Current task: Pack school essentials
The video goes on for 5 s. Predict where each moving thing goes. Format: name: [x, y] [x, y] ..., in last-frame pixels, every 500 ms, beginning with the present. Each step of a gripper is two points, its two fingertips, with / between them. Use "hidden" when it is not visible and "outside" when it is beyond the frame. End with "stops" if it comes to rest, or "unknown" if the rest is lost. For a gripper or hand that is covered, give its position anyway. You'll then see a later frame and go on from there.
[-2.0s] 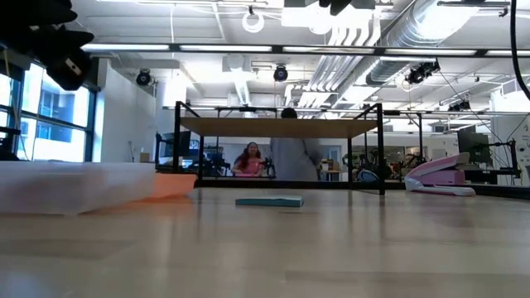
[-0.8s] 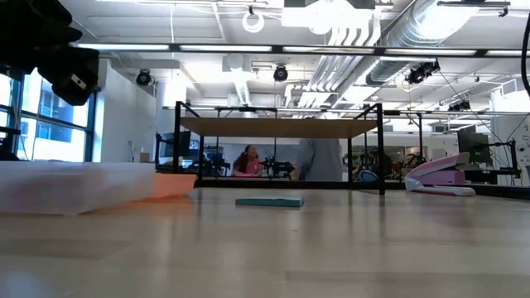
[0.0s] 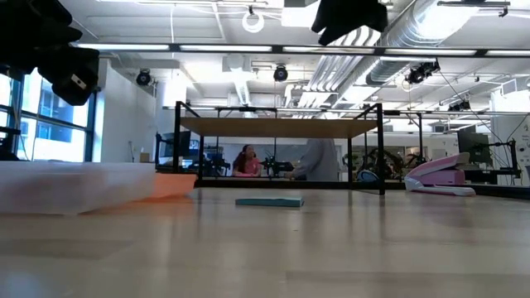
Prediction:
teal sticky note pad: [270, 202] [270, 202] [270, 202] [270, 202] [270, 202] [270, 202] [270, 201] [270, 197] [260, 183] [228, 145] [185, 94]
robot's right gripper: [315, 33]/[322, 44] [305, 65]/[306, 69] [268, 81]/[272, 89] [265, 125]/[271, 131] [269, 168]/[274, 167] [266, 195]/[273, 189] [268, 216]/[276, 205] [274, 219]/[280, 210] [266, 209]/[275, 203] [214, 145]/[231, 151] [152, 70]/[178, 93]

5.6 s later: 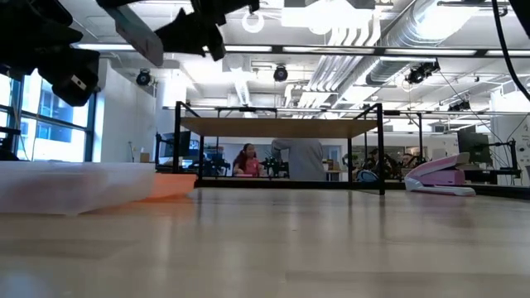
teal sticky note pad: [134, 32] [119, 65] [104, 99] hidden hidden hidden hidden hidden hidden hidden hidden
robot's left gripper: [95, 54]/[80, 39] [96, 55]/[80, 40] [96, 55]/[80, 40] [96, 55]/[80, 40] [96, 55]/[80, 40] [96, 55]/[80, 40] [96, 55]/[80, 40] [110, 64]/[101, 48] stops
robot's right gripper: outside/[136, 44] [83, 66]/[124, 97] [71, 108]/[112, 135] [70, 105]/[112, 131] [69, 99]/[117, 133] [111, 39]/[153, 87] [188, 7]/[220, 48] [272, 31]/[294, 58] [337, 36]/[355, 62] [399, 18]/[429, 50] outside

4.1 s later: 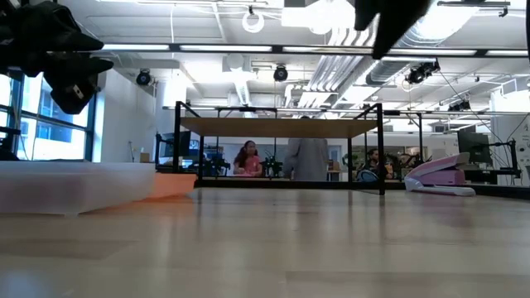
yellow and green crayon box: hidden hidden hidden hidden hidden hidden hidden hidden [484, 144] [331, 91] [200, 28]
robot's right gripper: [353, 34]/[371, 61] [415, 17]/[449, 48] outside outside outside outside outside outside outside [298, 87]/[335, 123] [168, 5]/[204, 55]

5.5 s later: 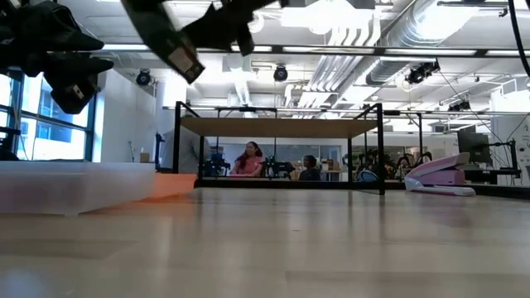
yellow and green crayon box: [160, 33] [128, 68] [120, 87] [107, 111] [71, 155] [71, 155] [71, 155] [71, 155] [71, 155] [71, 155] [79, 155]
robot's right gripper: outside/[165, 37] [101, 45]/[139, 73] [87, 92]/[125, 109] [89, 89]/[125, 106] [80, 80]/[123, 100] [74, 63]/[126, 102] [114, 67]/[169, 99] [138, 92]/[201, 130] [131, 151]/[203, 184] [137, 163]/[197, 190] [147, 177]/[202, 201]

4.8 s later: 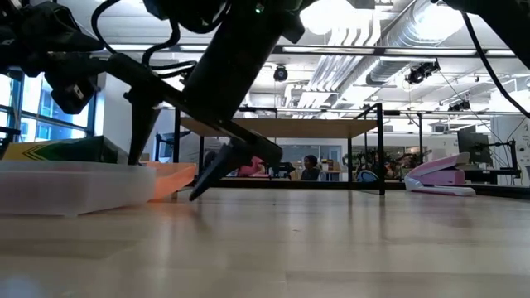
yellow and green crayon box: [71, 155] [92, 155] [101, 155] [142, 156] [194, 155] [246, 155] [256, 154] stops
translucent pencil case with orange lid: [83, 187] [90, 188] [94, 188] [104, 190] [147, 190] [189, 191] [203, 193] stops
robot's left gripper: [112, 64]/[103, 48] [112, 64]/[103, 48] [112, 64]/[103, 48] [112, 64]/[103, 48] [111, 64]/[103, 48] [112, 64]/[103, 48] [111, 64]/[103, 48] [106, 61]/[96, 44] stops
robot's right gripper: [133, 171]/[188, 199] [162, 185]/[217, 205] [171, 191]/[221, 208] [209, 196]/[236, 202] [269, 191]/[282, 192] [319, 193]/[328, 193] [335, 195]/[341, 194] [339, 195]/[361, 193] [336, 152]/[359, 151] [332, 106]/[352, 107] [320, 39]/[334, 43]

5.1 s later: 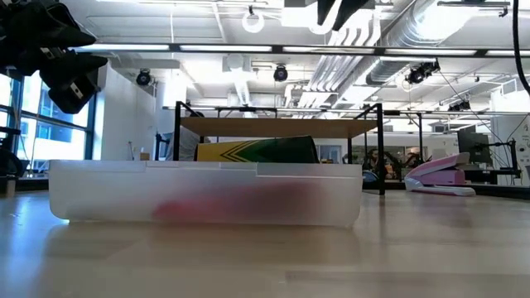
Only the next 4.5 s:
robot's left gripper: [104, 60]/[93, 43] [114, 51]/[106, 35] [122, 26]/[115, 9] outside outside outside [178, 38]/[177, 16] [129, 34]/[122, 1] [35, 117]/[17, 89] [0, 193]/outside
robot's right gripper: [319, 29]/[333, 34] [333, 10]/[343, 14] outside outside outside [327, 13]/[326, 24] [328, 57]/[329, 68] [306, 92]/[312, 99] [304, 113]/[309, 118] [300, 137]/[307, 141]

